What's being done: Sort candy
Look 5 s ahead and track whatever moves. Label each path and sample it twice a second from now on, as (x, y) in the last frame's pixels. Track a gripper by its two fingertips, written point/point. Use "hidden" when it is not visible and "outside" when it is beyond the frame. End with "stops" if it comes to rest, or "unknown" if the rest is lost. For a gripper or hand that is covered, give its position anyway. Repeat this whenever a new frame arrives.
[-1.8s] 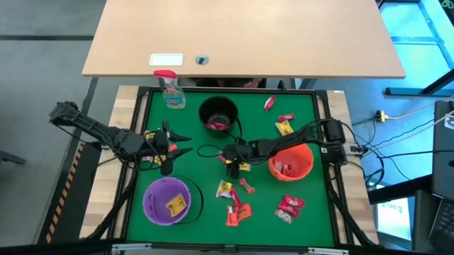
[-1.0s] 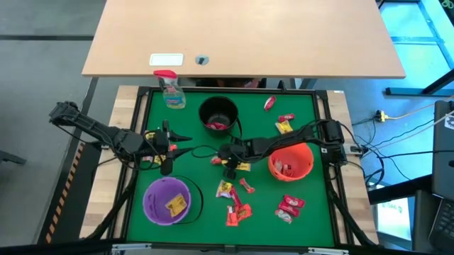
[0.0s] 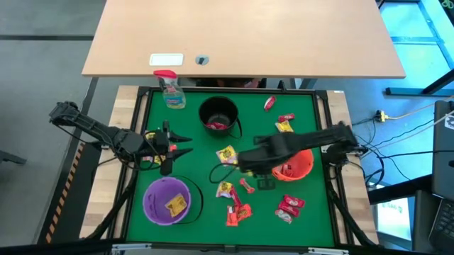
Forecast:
robot's right gripper: (258, 168)/(258, 166) (291, 154)/(291, 152) (297, 162)/(298, 160) (295, 163)/(297, 159) (286, 158)/(290, 151) (248, 177)/(248, 168) (231, 189)/(229, 181) (230, 191)/(228, 183) (226, 187)/(225, 181) (221, 192)/(220, 186) (218, 195)/(217, 184)

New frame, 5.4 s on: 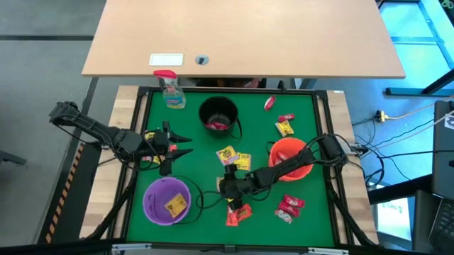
yellow and purple candy packet: (223, 186) (223, 188) (205, 188) (188, 191) (180, 196) (179, 199) stops
robot's left gripper: (192, 141)/(192, 149) (192, 141)/(192, 149) (189, 137)/(190, 146) (186, 134)/(186, 143) (186, 134)/(186, 142) (186, 134)/(186, 142) (186, 134)/(187, 143) (187, 135)/(187, 144) stops
robot's right gripper: (222, 191)/(221, 182) (221, 187)/(221, 186) (210, 185)/(210, 185) (187, 197)/(186, 196) (180, 200)/(180, 199) (181, 203)/(180, 200) (183, 206)/(180, 196) (229, 198)/(227, 188) (253, 197)/(253, 188) (246, 188)/(248, 180) (243, 182)/(245, 174)

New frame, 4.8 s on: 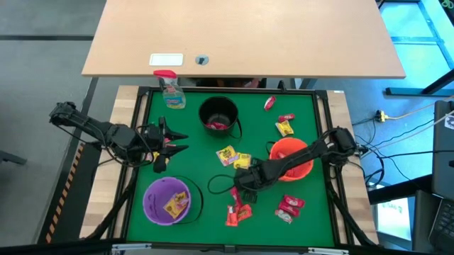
small red wrapped candy: hidden hidden hidden hidden hidden (252, 164) (257, 164) (267, 165) (276, 165) hidden hidden
robot's right gripper: (246, 186)/(248, 178) (248, 177)/(249, 169) (248, 180)/(250, 172) (248, 180)/(249, 176) (249, 180)/(249, 178) (248, 174)/(248, 172) (278, 158)/(279, 156) (292, 158)/(293, 156) (292, 159)/(293, 155) (284, 157)/(288, 150) (249, 175)/(251, 167)

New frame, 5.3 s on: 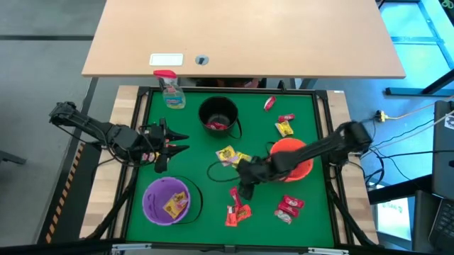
dark red candy packet: (236, 198) hidden hidden hidden hidden hidden hidden hidden hidden (218, 113) (218, 117)
robot's right gripper: (239, 186)/(242, 179) (231, 196)/(234, 189) (239, 188)/(242, 181) (240, 187)/(245, 179) (245, 190)/(250, 183) (246, 189)/(249, 184) (240, 184)/(241, 182) (229, 148)/(230, 147) (225, 109)/(225, 108) (220, 104)/(221, 102) (224, 112)/(228, 104)

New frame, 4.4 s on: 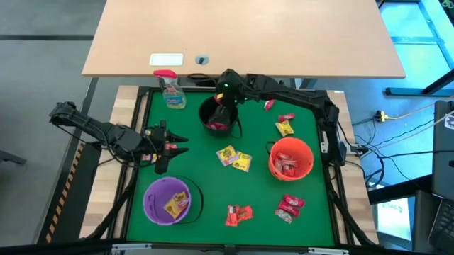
dark red candy packet: (219, 112) (218, 116) (217, 120) (216, 124) stops
robot's right gripper: (219, 102)/(220, 101) (222, 110)/(225, 102) (234, 115)/(237, 106) (243, 135)/(246, 124) (259, 174)/(259, 162) (260, 177)/(261, 164) (263, 181)/(264, 169) (270, 197)/(269, 187) (283, 220)/(283, 211) (284, 223)/(285, 214) (286, 220)/(287, 210)

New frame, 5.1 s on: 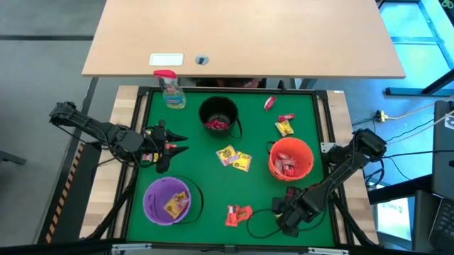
robot's right gripper: (284, 219)/(285, 209) (283, 214)/(284, 205) (283, 214)/(284, 207) (278, 212)/(278, 211) (270, 191)/(270, 189) (276, 160)/(277, 159) (285, 152)/(286, 150) (285, 152)/(288, 145) (280, 175)/(280, 166) (280, 192)/(279, 182) (278, 204)/(277, 194)

